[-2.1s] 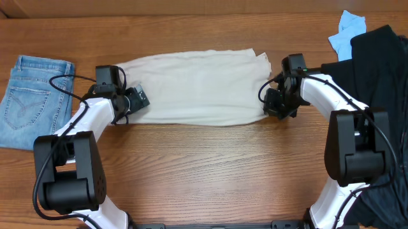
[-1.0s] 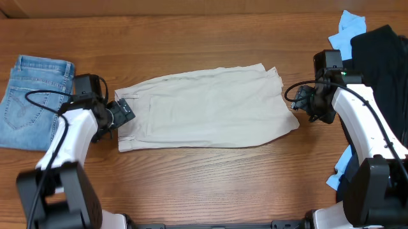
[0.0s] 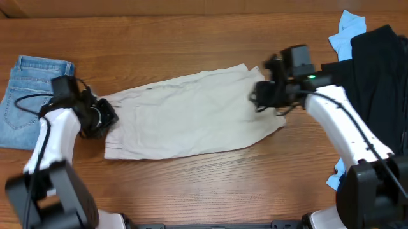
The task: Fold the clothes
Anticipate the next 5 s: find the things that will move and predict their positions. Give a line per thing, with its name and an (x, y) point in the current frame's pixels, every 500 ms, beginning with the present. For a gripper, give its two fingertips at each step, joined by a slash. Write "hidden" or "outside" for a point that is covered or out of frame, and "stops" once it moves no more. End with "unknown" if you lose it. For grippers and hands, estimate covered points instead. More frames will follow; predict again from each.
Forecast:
beige shorts: (194, 115) (178, 104) (172, 97) (180, 95) (186, 87) (192, 79) (197, 80) (201, 84) stops
robot's left gripper: (116, 119)/(116, 118) (110, 99)/(110, 98) (122, 80)/(123, 79) (133, 75)/(134, 74) (141, 60)/(142, 59) (154, 51)/(155, 50) (191, 56)/(195, 54) (212, 72)/(218, 70) (187, 69)/(193, 67) (160, 77)/(170, 73) (158, 104)/(166, 102)
robot's right gripper: (247, 98)/(258, 97) (178, 126)/(184, 124) (170, 136)/(175, 135) (192, 129)/(199, 128) (252, 96)/(259, 97) (239, 111)/(245, 110) (230, 119)/(237, 119) (226, 121)/(234, 120) (234, 123)/(248, 121) (220, 102)/(239, 99) (220, 114)/(221, 114)

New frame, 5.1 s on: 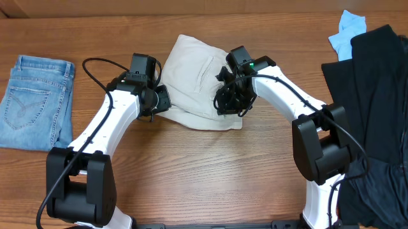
beige shorts: (201, 85) (202, 87) (205, 88) (211, 91) (211, 94) (211, 94) (214, 96) (215, 98) (213, 100) (210, 102) (207, 105)
robot's left gripper: (159, 106)/(165, 104) (170, 113)/(171, 113) (172, 110)/(175, 110) (177, 109)/(181, 108) (175, 111)/(180, 110) (180, 119)/(182, 118) (182, 115)/(185, 115) (182, 114)/(184, 114) (170, 97)/(179, 95) (186, 106)/(194, 105) (178, 119)/(187, 117)
robot's right gripper: (220, 113)/(220, 113) (220, 115)/(221, 115) (222, 114)/(222, 114) (223, 114)/(224, 114) (223, 114)/(224, 114) (223, 114)/(224, 114) (226, 120)/(227, 120) (237, 132)/(242, 132) (236, 131)/(245, 130) (236, 101)/(247, 101) (257, 79)/(269, 78)

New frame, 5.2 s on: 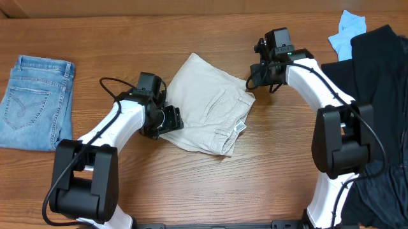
beige shorts: (206, 106) (206, 106) (204, 106) (200, 106) (200, 106) (190, 104) (120, 105) (60, 100) (45, 99) (37, 102) (36, 103)
robot's left gripper: (166, 131)/(183, 125) (161, 139)/(185, 132) (156, 112)/(181, 106) (136, 111)/(161, 100) (155, 100)/(175, 91) (166, 93)/(168, 92) (86, 88)/(88, 87) (27, 73)/(29, 72) outside/(2, 74) outside (85, 41)/(120, 34)
robot's right gripper: (252, 78)/(264, 76) (249, 85)/(260, 83) (245, 111)/(257, 108) (241, 117)/(254, 114) (241, 117)/(254, 114) (241, 117)/(254, 114) (241, 117)/(254, 114) (242, 117)/(254, 115) (242, 118)/(254, 115) (242, 118)/(254, 115) (230, 103)/(255, 99)

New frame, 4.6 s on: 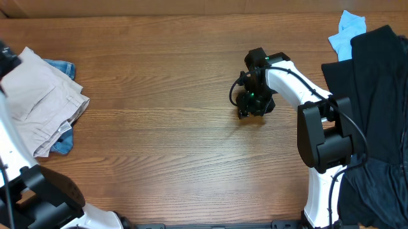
robot's left gripper: outside/(5, 53) (108, 42)/(142, 39) (126, 95)/(159, 93) (120, 105)/(155, 102) (105, 126)/(145, 129) (101, 132)/(139, 131) (102, 149)/(140, 147) stops
robot's right gripper: (241, 118)/(255, 115) (229, 92)/(255, 89) (242, 79)/(271, 79) (259, 68)/(294, 67) (274, 114)/(309, 111) (284, 145)/(319, 139) (285, 145)/(319, 140) (291, 152)/(326, 147) (285, 136)/(321, 127) (277, 135)/(311, 125) (277, 135)/(311, 125)

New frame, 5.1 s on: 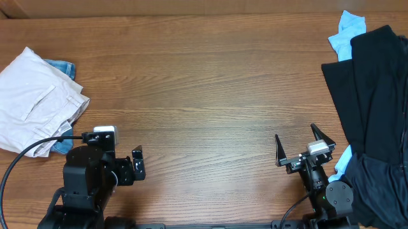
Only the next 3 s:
robot's left gripper: (103, 149)/(140, 147) (96, 152)/(135, 149) (98, 140)/(133, 135) (104, 136)/(137, 133) stops

